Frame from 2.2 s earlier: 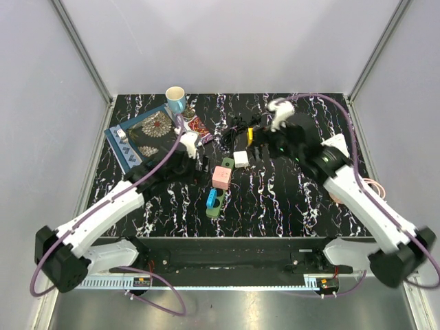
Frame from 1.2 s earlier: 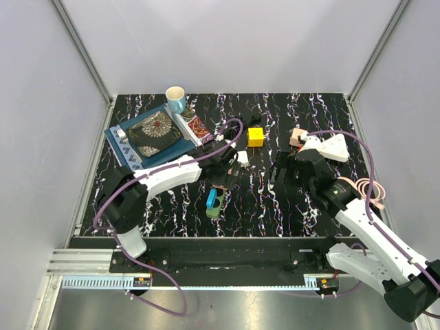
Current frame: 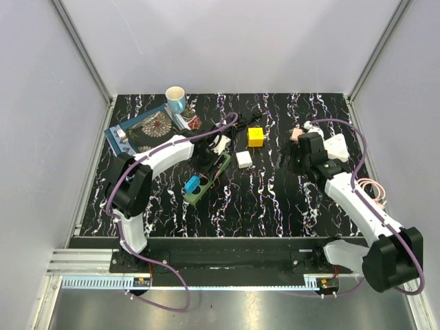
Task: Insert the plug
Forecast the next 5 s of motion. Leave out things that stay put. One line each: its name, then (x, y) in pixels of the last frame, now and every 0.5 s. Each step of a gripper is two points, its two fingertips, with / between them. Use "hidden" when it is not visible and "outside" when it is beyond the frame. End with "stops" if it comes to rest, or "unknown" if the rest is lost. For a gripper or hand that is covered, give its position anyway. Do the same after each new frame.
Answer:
white triangular power strip: (333, 148) (333, 148) (333, 148) (335, 148) (336, 146) (326, 147) (296, 152) (262, 167) (243, 187) stops
left gripper: (203, 169)/(215, 175) (201, 166)/(212, 156) (197, 170)/(205, 153) (195, 172)/(201, 155) (193, 172)/(200, 155) (193, 170)/(199, 154) (195, 168)/(201, 151) (196, 167)/(203, 150) (193, 172)/(201, 155) (193, 176)/(200, 159) (193, 180)/(199, 162)
right gripper: (281, 152)/(279, 168) (311, 146)/(322, 158) (324, 138)/(328, 156) (327, 141)/(329, 158) (331, 144)/(330, 159) (324, 148)/(324, 160) (299, 153)/(305, 161) (268, 167)/(278, 173) (250, 183)/(259, 186) (244, 171)/(254, 173) (239, 160)/(249, 160)

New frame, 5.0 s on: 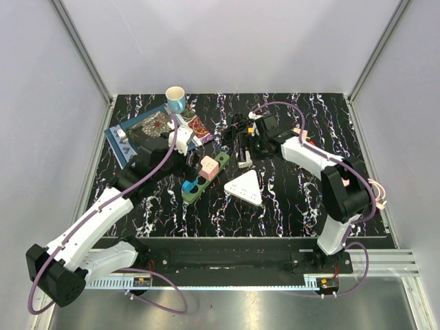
small white charger plug: (243, 159) (243, 159) (245, 162) (225, 157) (224, 163) (225, 168) (225, 170) (225, 176) (229, 184) (230, 184) hidden
left gripper: (193, 180)/(199, 162) (193, 182)/(197, 164) (198, 177)/(202, 162) (206, 162)/(215, 150) (217, 162)/(227, 156) (223, 163)/(232, 158) (225, 172)/(232, 164) (220, 178)/(229, 173) (224, 190)/(232, 180) (227, 191)/(233, 179) (228, 191)/(235, 179)
right gripper: (239, 159)/(249, 159) (237, 159)/(249, 159) (241, 164)/(252, 162) (227, 152)/(230, 165) (227, 159)/(226, 172) (230, 165)/(226, 177) (231, 170)/(228, 180) (230, 183)/(242, 194) (256, 170)/(262, 184) stops

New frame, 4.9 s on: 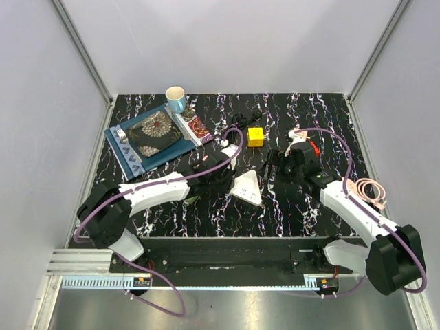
white triangular power strip: (245, 188) (249, 188) (252, 188) (254, 185) stops
yellow cube adapter: (255, 137) (255, 137) (255, 137) (255, 137) (255, 137) (255, 137) (255, 137) (255, 137) (255, 138) (251, 143) (249, 150)
left gripper: (228, 191)/(234, 179) (231, 190)/(238, 178) (234, 190)/(241, 177) (238, 191)/(245, 178) (241, 190)/(248, 177) (237, 200)/(250, 182) (229, 183)/(236, 165) (209, 183)/(213, 166) (204, 182)/(208, 166) (210, 173)/(218, 159) (224, 164)/(236, 152)
right gripper: (260, 170)/(265, 183) (259, 173)/(267, 183) (254, 177)/(266, 183) (254, 177)/(267, 183) (256, 177)/(268, 184) (263, 160)/(268, 173) (257, 136)/(262, 147) (250, 136)/(263, 138) (248, 138)/(262, 139) (251, 139)/(252, 148) (256, 145)/(246, 157)

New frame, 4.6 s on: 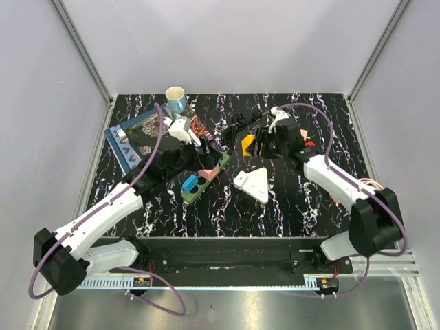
yellow cube adapter: (250, 145) (249, 152) (251, 158) (252, 159) (253, 162) (250, 170) (252, 185) (257, 189) stops
left gripper: (212, 169)/(221, 157) (229, 162)/(241, 151) (240, 168)/(253, 155) (245, 169)/(257, 157) (246, 170)/(257, 159) (244, 177)/(253, 167) (246, 187)/(257, 183) (250, 188)/(263, 189) (251, 188)/(265, 190) stops
right gripper: (252, 140)/(248, 151) (257, 147)/(245, 159) (259, 155)/(246, 166) (261, 157)/(248, 168) (260, 162)/(253, 173) (264, 171)/(273, 181) (284, 173)/(289, 181) (288, 177)/(293, 184) (291, 180)/(297, 186) (295, 180)/(301, 186) (295, 180)/(301, 186)

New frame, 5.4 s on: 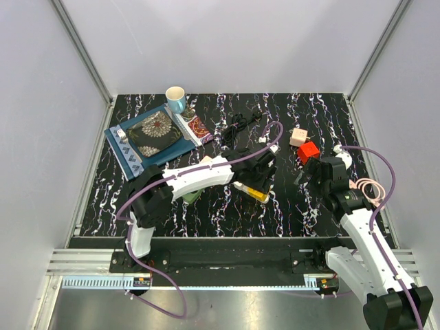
white triangular power strip: (254, 185) (254, 185) (253, 184) (248, 181) (243, 179) (241, 179) (239, 179) (237, 180) stops
small white charger plug: (241, 179) (241, 179) (239, 181) hidden hidden hidden hidden hidden hidden hidden (223, 179)
yellow cube adapter: (258, 191) (258, 191) (257, 190) (252, 187) (247, 186) (246, 187) stops
left gripper: (252, 187)/(267, 192) (252, 186)/(267, 192) (251, 186)/(266, 191) (246, 184)/(262, 189) (241, 184)/(257, 189) (240, 184)/(255, 189) (238, 184)/(254, 189) (237, 184)/(253, 189) (239, 185)/(255, 191) (241, 187)/(257, 193) (223, 163)/(233, 148)
right gripper: (295, 180)/(301, 186) (295, 180)/(301, 186) (295, 181)/(301, 187) (294, 181)/(300, 188) (287, 181)/(292, 188) (285, 182)/(291, 189) (282, 182)/(290, 190) (280, 183)/(289, 191) (280, 183)/(288, 191) (279, 182)/(288, 191) (262, 187)/(263, 204)

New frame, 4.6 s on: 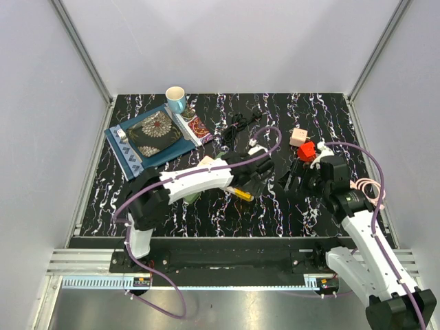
white triangular power strip: (239, 181) (234, 179) (231, 176) (228, 174) stops
yellow cube adapter: (244, 190) (243, 187) (242, 181) (241, 177) stops
round pink power socket: (342, 190) (342, 190) hidden hidden (342, 190) (342, 190) (322, 194) (290, 199) stops
coiled pink cable: (371, 192) (371, 192) (371, 192) (371, 192) hidden hidden hidden (311, 187) stops
left gripper: (241, 187)/(258, 194) (217, 165)/(226, 149) (196, 175)/(200, 159) (178, 183)/(179, 167) (174, 182)/(174, 167) (171, 183)/(171, 167) (173, 183)/(173, 167) (175, 182)/(176, 167) stops
right gripper: (279, 182)/(287, 190) (257, 185)/(259, 200) (239, 179)/(246, 186) (225, 174)/(237, 173) (279, 161)/(291, 166) (329, 161)/(341, 172) (319, 173)/(332, 181) (283, 185)/(298, 187) (292, 158)/(304, 163) (298, 147)/(311, 151) (293, 151)/(306, 152)

